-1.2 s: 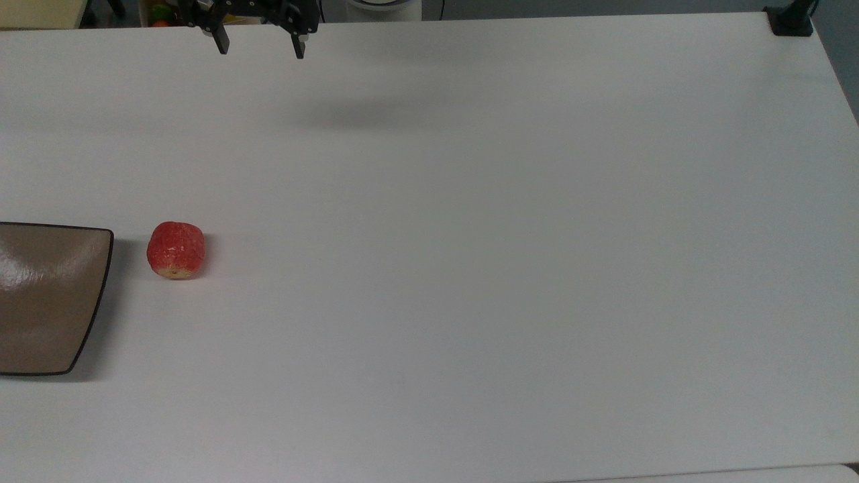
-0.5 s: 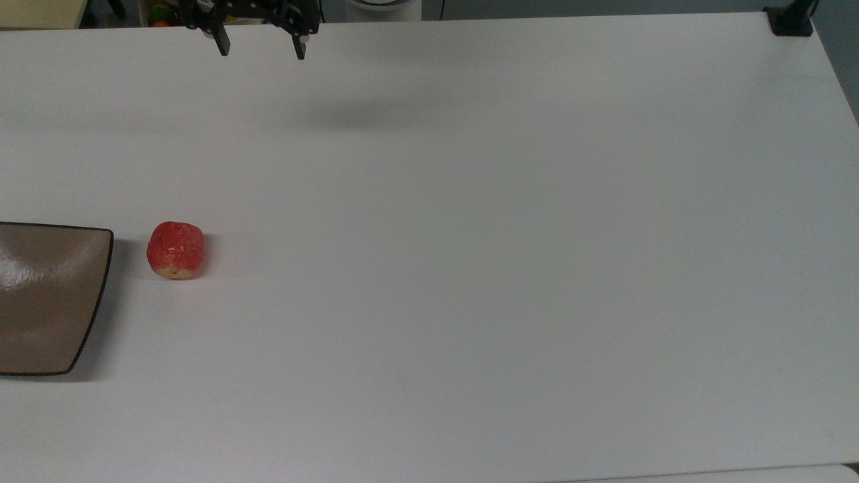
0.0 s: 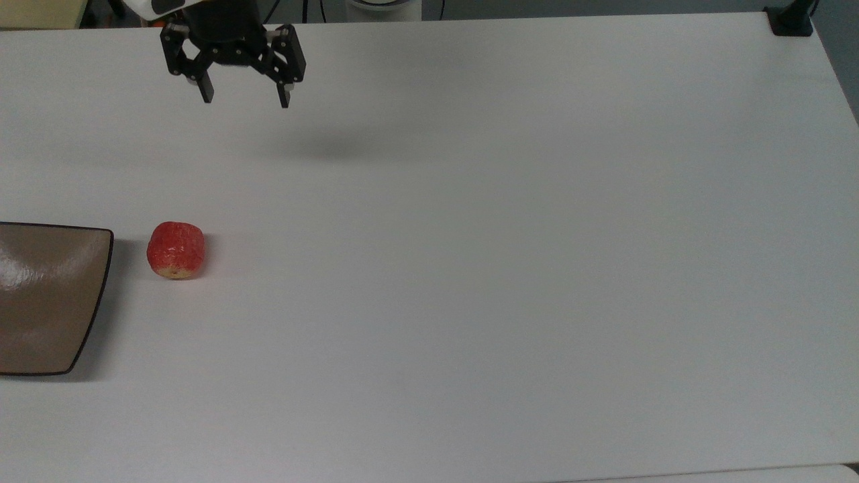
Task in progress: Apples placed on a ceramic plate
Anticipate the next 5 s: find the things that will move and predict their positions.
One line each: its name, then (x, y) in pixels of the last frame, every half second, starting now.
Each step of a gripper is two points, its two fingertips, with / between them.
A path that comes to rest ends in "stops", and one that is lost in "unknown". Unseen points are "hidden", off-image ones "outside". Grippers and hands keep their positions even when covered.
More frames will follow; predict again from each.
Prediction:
red apple: (176, 251) (176, 251) (176, 251) (176, 251) (176, 251) (173, 252) (150, 249) (100, 236) (70, 239) (30, 277) (15, 302)
gripper: (213, 99)/(282, 103) (171, 165)/(240, 172) (162, 215)/(230, 221) (167, 237)/(232, 241) (144, 234)/(209, 240) (138, 243)/(199, 247) (129, 244)/(177, 249) (73, 225)/(124, 235) (46, 230)/(98, 241) (34, 230)/(107, 244) (31, 230)/(104, 244)

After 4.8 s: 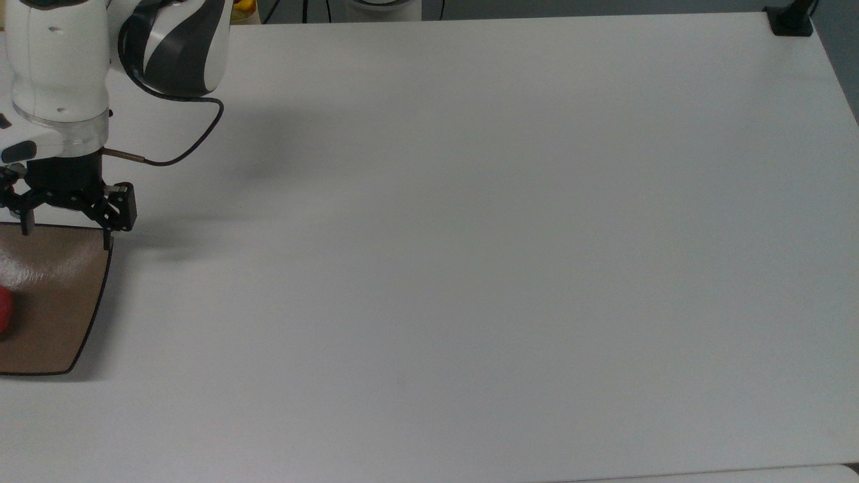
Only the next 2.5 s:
red apple: (0, 310) (46, 285) (8, 300) (45, 280) (16, 296) (27, 286)
gripper: (32, 230)/(105, 244) (26, 227)/(101, 242) (76, 199)/(150, 209) (170, 143)/(241, 147) (244, 94)/(312, 96) (256, 58)/(324, 59)

